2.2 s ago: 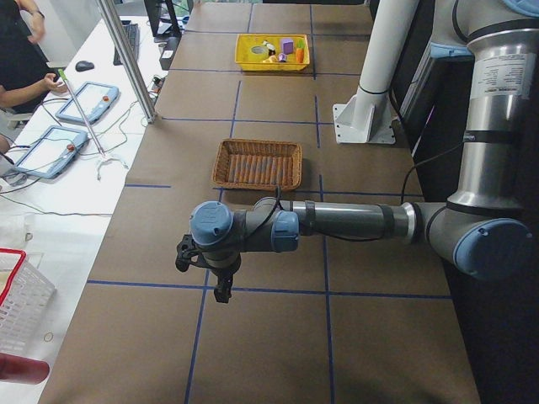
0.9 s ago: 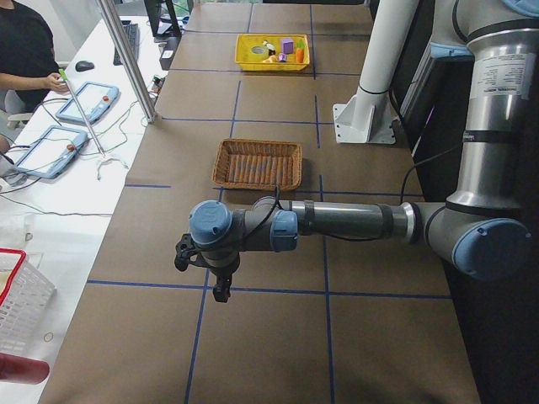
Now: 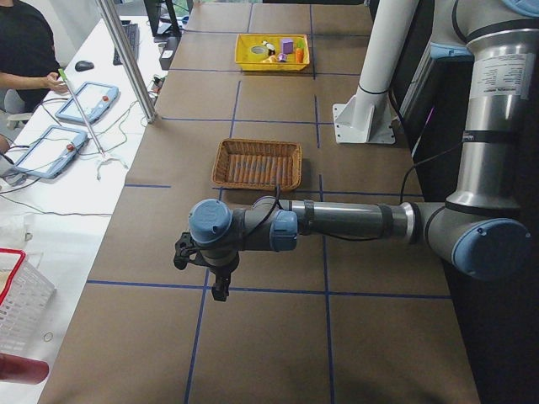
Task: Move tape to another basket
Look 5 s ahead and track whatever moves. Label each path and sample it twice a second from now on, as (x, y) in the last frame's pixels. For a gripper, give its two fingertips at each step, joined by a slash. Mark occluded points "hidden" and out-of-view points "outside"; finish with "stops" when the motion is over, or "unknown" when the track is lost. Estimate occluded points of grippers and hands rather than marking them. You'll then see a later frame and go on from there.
yellow tape roll: (258, 53) (258, 53) (258, 53) (258, 53) (258, 53) (257, 53) (256, 52) (255, 51) (251, 50) (247, 49) (242, 47)
robot's left gripper: (226, 294)/(233, 262) (226, 293)/(233, 262) (226, 293)/(233, 262) (226, 293)/(233, 262) (226, 293)/(233, 262) (226, 293)/(233, 262) (226, 293)/(233, 262) (226, 292)/(232, 260) (224, 288)/(230, 257) (210, 257)/(217, 229) (212, 203)/(214, 179)
robot's right gripper: outside (253, 13)/(251, 6) (252, 33)/(250, 25) (254, 44)/(252, 36) (256, 52)/(253, 43) (258, 55)/(255, 46) (258, 55)/(256, 47) (255, 50)/(254, 48) (249, 37)/(248, 36) (242, 38)/(242, 37) (243, 48)/(243, 48)

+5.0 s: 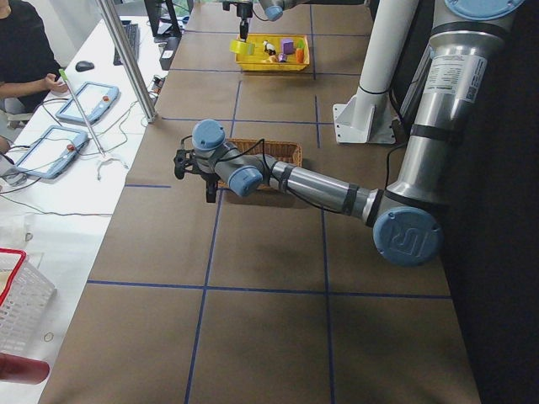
yellow tape roll: (242, 47) (253, 46) (264, 45) (276, 44) (287, 46) (299, 48) (305, 49) stops
robot's left gripper: (213, 199)/(215, 175) (229, 146)/(226, 123) (254, 107)/(246, 84) (266, 82)/(255, 59) (283, 65)/(270, 45) (292, 58)/(279, 38) (298, 54)/(285, 35) (302, 52)/(289, 34) (302, 51)/(289, 33) (302, 45)/(298, 39) (302, 44)/(299, 40)
robot's right gripper: (243, 49)/(244, 49) (254, 60)/(255, 62) (268, 57)/(269, 60) (279, 53)/(280, 56) (297, 55)/(297, 59) (304, 58)/(304, 61) (305, 59)/(306, 63) (307, 61)/(307, 65) (307, 61)/(308, 64) (307, 55)/(308, 66) (306, 50)/(308, 67)

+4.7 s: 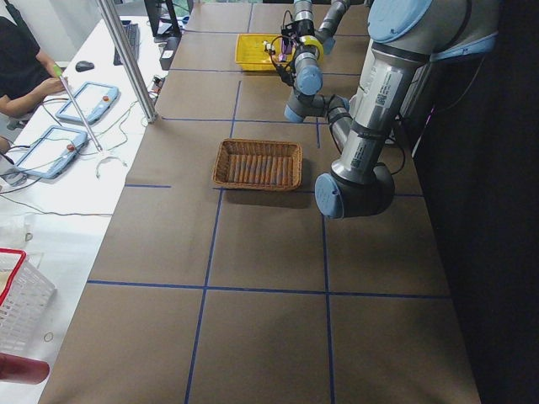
yellow tape roll: (309, 50) (307, 53) (304, 55) hidden hidden (264, 114) (261, 125) (255, 142) (253, 153) (251, 160) (251, 160)
robot's left gripper: (302, 44)/(298, 40) (302, 43)/(299, 39) (297, 46)/(294, 42) (288, 57)/(285, 53) (275, 74)/(272, 69) (267, 95)/(265, 90) (260, 117)/(259, 112) (254, 137)/(253, 132) (254, 147)/(253, 142) (253, 159)/(253, 143) (246, 166)/(249, 148)
robot's right gripper: (306, 51)/(308, 67) (306, 50)/(308, 66) (306, 48)/(308, 64) (296, 52)/(298, 66) (271, 59)/(274, 67) (252, 58)/(253, 58) (245, 51)/(244, 44) (243, 29)/(239, 19) (244, 15)/(239, 7) (245, 11)/(240, 4) (248, 7)/(243, 1)

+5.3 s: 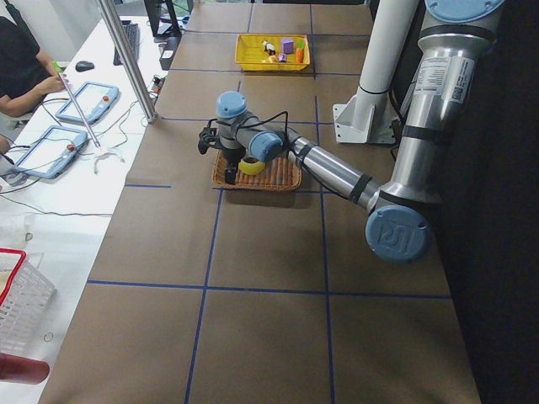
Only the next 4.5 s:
robot's left gripper: (232, 185)/(237, 165) (219, 241)/(227, 215) (226, 287)/(233, 258) (230, 294)/(237, 263) (231, 298)/(238, 267) stops
robot's right gripper: (252, 4)/outside (257, 4)/outside (261, 3)/outside (262, 3)/outside (262, 3)/outside (262, 3)/outside (263, 4)/outside (267, 5)/outside (265, 1)/outside outside

